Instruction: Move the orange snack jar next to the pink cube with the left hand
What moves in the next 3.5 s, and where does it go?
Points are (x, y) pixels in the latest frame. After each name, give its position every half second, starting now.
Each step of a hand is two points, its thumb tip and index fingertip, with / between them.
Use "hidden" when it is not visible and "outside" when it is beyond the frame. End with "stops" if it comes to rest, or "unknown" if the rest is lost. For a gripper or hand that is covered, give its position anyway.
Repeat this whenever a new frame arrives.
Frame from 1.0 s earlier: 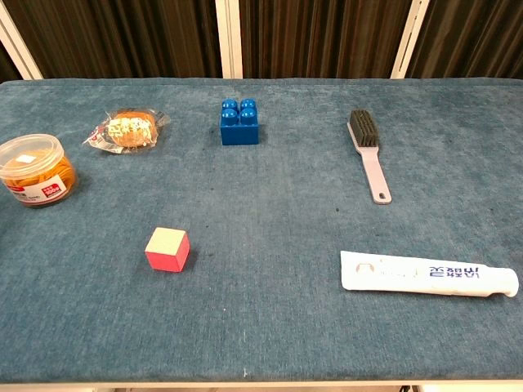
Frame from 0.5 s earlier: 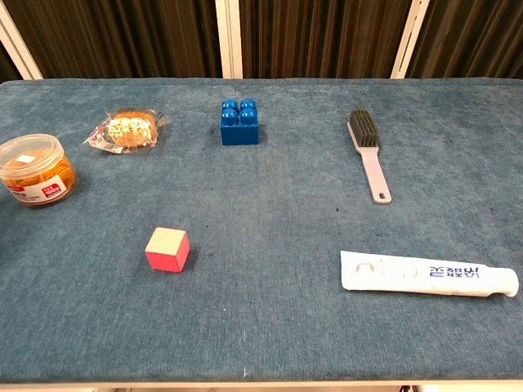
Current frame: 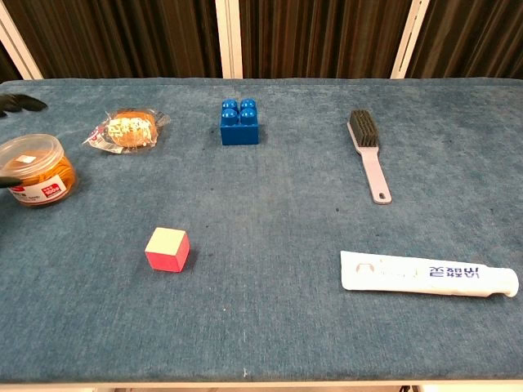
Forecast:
clear jar with orange contents: (38, 170) (41, 159) (84, 150) (163, 169) (178, 190) (183, 202) stops
left hand: (21, 181)/(47, 106) (45, 180)/(66, 119) (91, 173)/(111, 119) (166, 197)/(194, 139) (181, 219)/(211, 158) (181, 231)/(218, 167) (173, 232)/(220, 146) (85, 191)/(136, 78)

